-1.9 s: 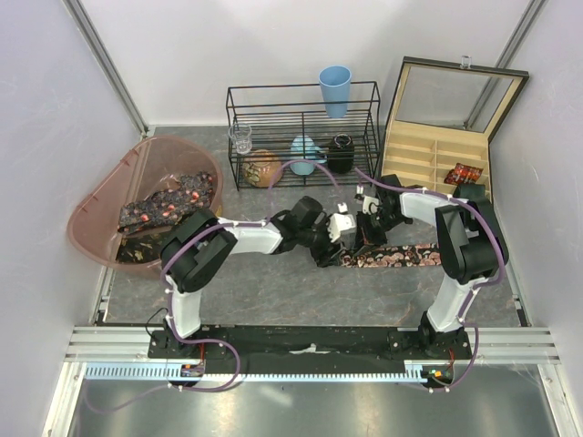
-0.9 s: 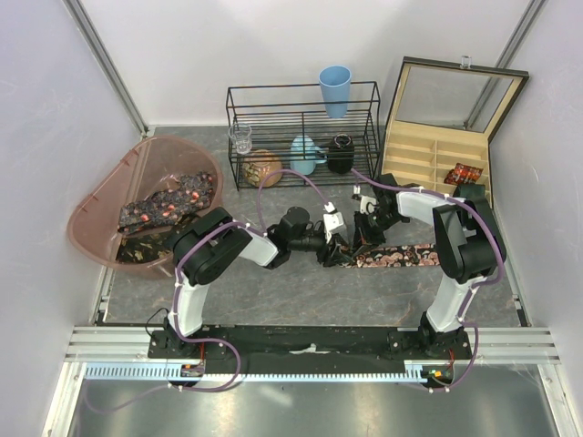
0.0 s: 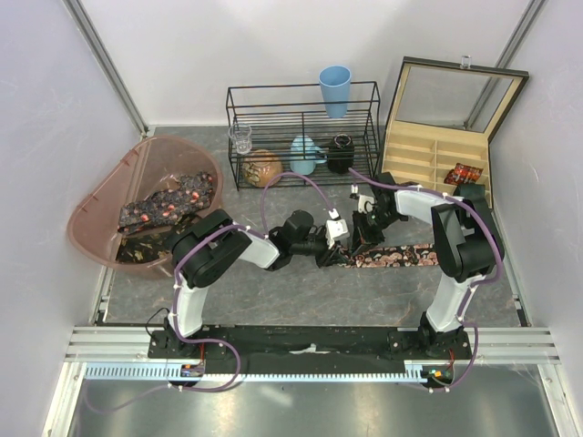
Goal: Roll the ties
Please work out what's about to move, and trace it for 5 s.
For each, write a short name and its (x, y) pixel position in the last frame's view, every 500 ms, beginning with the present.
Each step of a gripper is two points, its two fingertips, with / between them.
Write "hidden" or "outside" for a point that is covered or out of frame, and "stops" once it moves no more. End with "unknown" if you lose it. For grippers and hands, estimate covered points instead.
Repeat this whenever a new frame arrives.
robot's left gripper: (347, 254)/(348, 259) (345, 252)/(346, 258) (345, 252)/(346, 258) (346, 253)/(347, 259) (341, 256)/(342, 262) (341, 256)/(342, 262) (341, 256)/(342, 262) (341, 256)/(342, 262) (337, 251)/(339, 266) (334, 246)/(338, 266) (347, 241)/(352, 260)
robot's right gripper: (351, 255)/(351, 255) (363, 251)/(364, 252) (362, 258)/(362, 258) (362, 259)/(362, 259) (357, 257)/(361, 258) (346, 247)/(353, 249) (340, 254)/(348, 256) (342, 255)/(343, 255) (346, 257)/(346, 257) (353, 255)/(353, 255) (358, 255)/(358, 255)

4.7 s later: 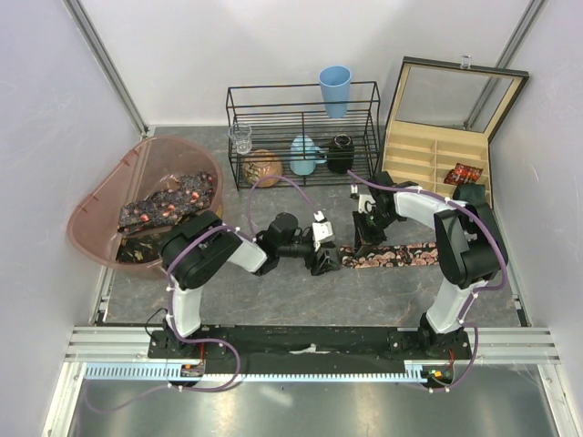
robot's left gripper: (337, 247)/(341, 266) (351, 242)/(356, 261) (354, 251)/(356, 257) (346, 251)/(347, 258) (349, 251)/(350, 258) (350, 252)/(350, 259) (339, 247)/(342, 266) (345, 241)/(349, 267) (356, 253)/(357, 260) (349, 255)/(351, 263) (349, 248)/(351, 255)
robot's right gripper: (355, 255)/(355, 255) (358, 255)/(358, 255) (358, 255)/(358, 255) (361, 247)/(366, 249) (350, 249)/(358, 253) (352, 254)/(352, 254) (359, 259)/(359, 259) (359, 258)/(359, 258) (358, 258)/(358, 258) (366, 246)/(368, 247) (369, 253)/(371, 254)

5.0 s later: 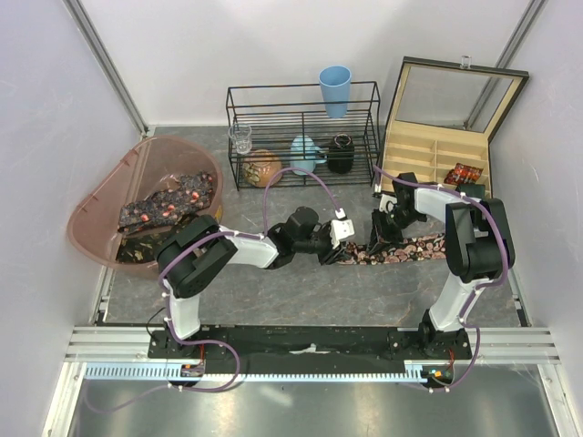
robot's left gripper: (349, 248)/(351, 255) (345, 250)/(347, 258) (345, 248)/(347, 256) (345, 249)/(347, 256) (332, 243)/(337, 263) (339, 244)/(344, 261) (347, 246)/(351, 259) stops
robot's right gripper: (369, 253)/(371, 254) (364, 251)/(369, 253) (351, 242)/(356, 244) (351, 250)/(352, 250) (350, 251)/(352, 251) (350, 251)/(352, 251) (350, 251)/(352, 251) (350, 251)/(352, 251) (352, 249)/(356, 249) (354, 243)/(360, 247) (344, 246)/(349, 248)

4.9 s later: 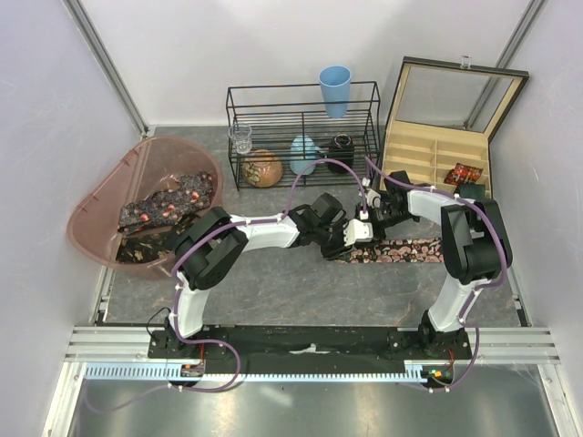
black floral tie: (395, 250) (395, 250) (395, 250) (395, 250) (396, 250) (399, 249) (396, 249) (388, 249) (384, 250) (381, 251) (378, 251)
robot's left gripper: (346, 249)/(346, 259) (345, 249)/(346, 259) (346, 248)/(346, 258) (346, 245)/(347, 259) (349, 245)/(350, 259) (357, 243)/(358, 258) (342, 238)/(346, 258) (349, 237)/(352, 258) (341, 243)/(345, 260) (333, 245)/(338, 264) (334, 245)/(338, 260)
robot's right gripper: (344, 246)/(350, 248) (347, 248)/(347, 248) (348, 248)/(348, 248) (352, 248)/(352, 248) (357, 249)/(357, 249) (362, 251)/(362, 251) (361, 251)/(361, 251) (351, 253)/(351, 253) (345, 254)/(345, 254) (341, 255)/(341, 255) (340, 255)/(340, 255)

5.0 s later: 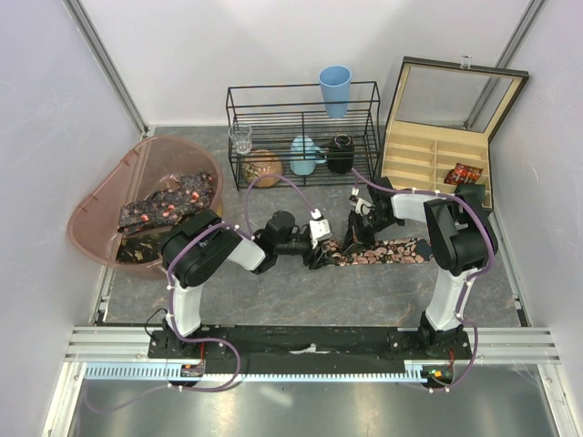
robot's right gripper: (340, 255)/(340, 255) (339, 255)/(339, 255) (344, 248)/(350, 250) (347, 243)/(355, 247) (345, 248)/(345, 248) (350, 250)/(350, 250) (352, 250)/(352, 250) (347, 251)/(347, 251) (341, 252)/(341, 252) (347, 246)/(353, 248) (342, 241)/(350, 244)

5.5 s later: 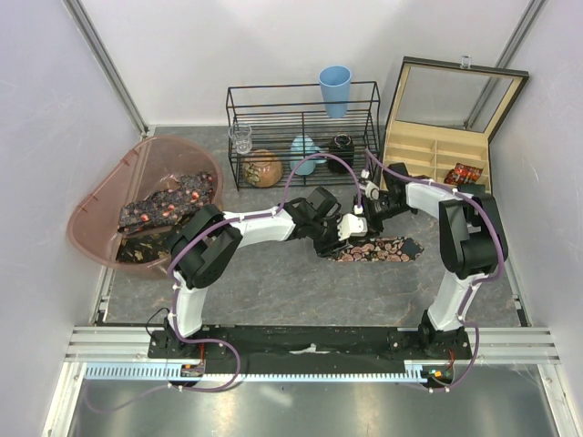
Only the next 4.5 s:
black floral tie: (376, 249) (376, 249) (378, 247) (377, 244) (377, 244) (370, 246) (365, 249) stops
robot's left gripper: (338, 245)/(339, 256) (338, 245)/(339, 257) (338, 243)/(339, 261) (339, 240)/(342, 258) (346, 236)/(351, 255) (340, 241)/(343, 252) (333, 245)/(334, 256) (334, 246)/(334, 257) (334, 241)/(336, 257) (340, 232)/(345, 256)
robot's right gripper: (341, 237)/(348, 240) (340, 244)/(340, 244) (343, 244)/(343, 244) (354, 245)/(354, 245) (355, 245)/(355, 245) (349, 245)/(349, 245) (351, 239)/(359, 242) (341, 243)/(343, 244) (348, 246)/(348, 246) (349, 246)/(349, 246)

